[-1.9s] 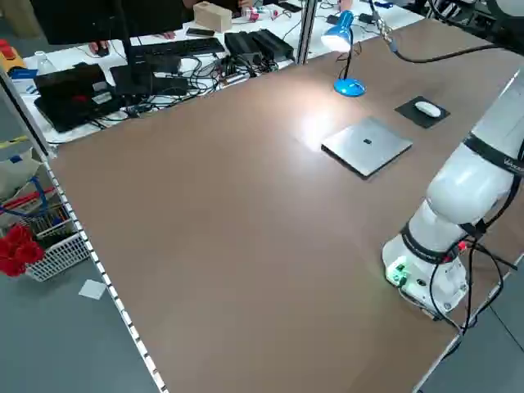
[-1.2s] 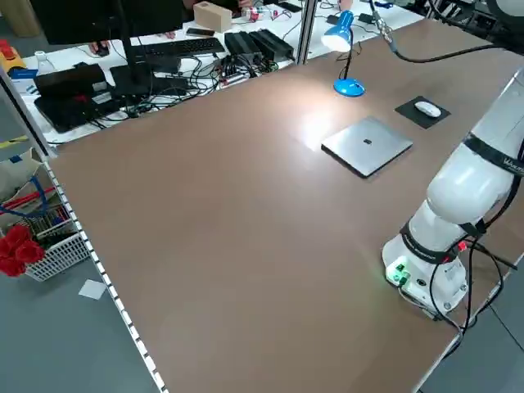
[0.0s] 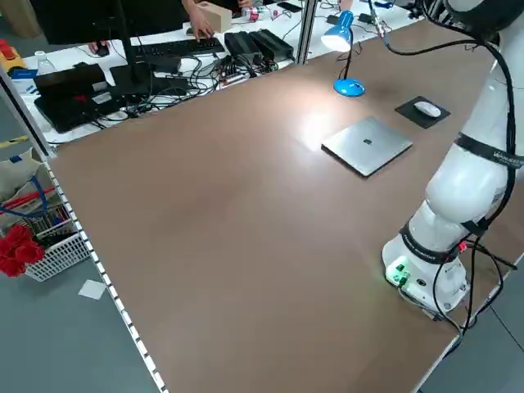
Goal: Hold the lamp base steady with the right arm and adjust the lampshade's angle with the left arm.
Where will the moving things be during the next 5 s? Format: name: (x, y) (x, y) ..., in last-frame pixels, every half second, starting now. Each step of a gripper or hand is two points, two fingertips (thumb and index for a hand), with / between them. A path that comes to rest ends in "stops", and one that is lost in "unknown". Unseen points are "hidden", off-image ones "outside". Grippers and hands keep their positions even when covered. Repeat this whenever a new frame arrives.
left gripper: outside outside outside outside outside (334, 12)/(355, 16) (334, 17)/(355, 20) (334, 21)/(355, 24) (333, 24)/(354, 28) (333, 27)/(353, 31) (334, 28)/(353, 32)
right gripper: (409, 16)/(412, 18) (378, 42)/(381, 45) (360, 58)/(364, 61) (351, 66)/(355, 69) (347, 72)/(350, 74) (344, 76)/(347, 78) stops
hand on the right: (197, 40)/(206, 38) (170, 38)/(178, 41) (155, 38)/(162, 41) (149, 38)/(154, 41) (149, 38)/(154, 41) (149, 38)/(155, 41) outside outside outside outside outside

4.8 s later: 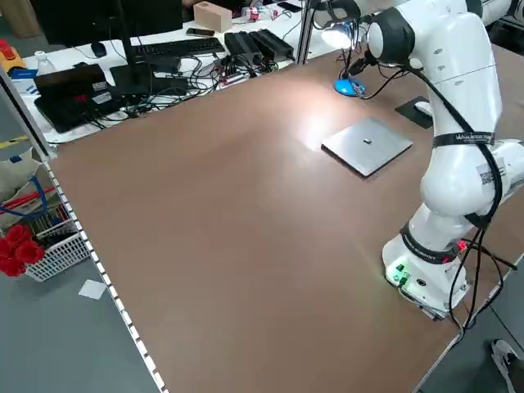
blue lampshade: (340, 30) (340, 30) (341, 30) (341, 30) (341, 30) (342, 31) (343, 31) (345, 31) (347, 30) (350, 30) (352, 30)

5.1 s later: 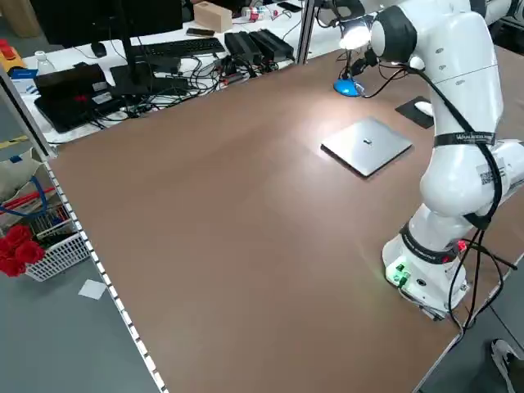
right gripper: (342, 77)/(346, 79) (342, 77)/(346, 79) (342, 77)/(346, 79) (342, 77)/(346, 79) (342, 77)/(346, 79) (342, 77)/(346, 79) (342, 76)/(346, 79) (345, 73)/(349, 76) (350, 69)/(353, 71) (354, 64)/(358, 67) (380, 53)/(383, 55)

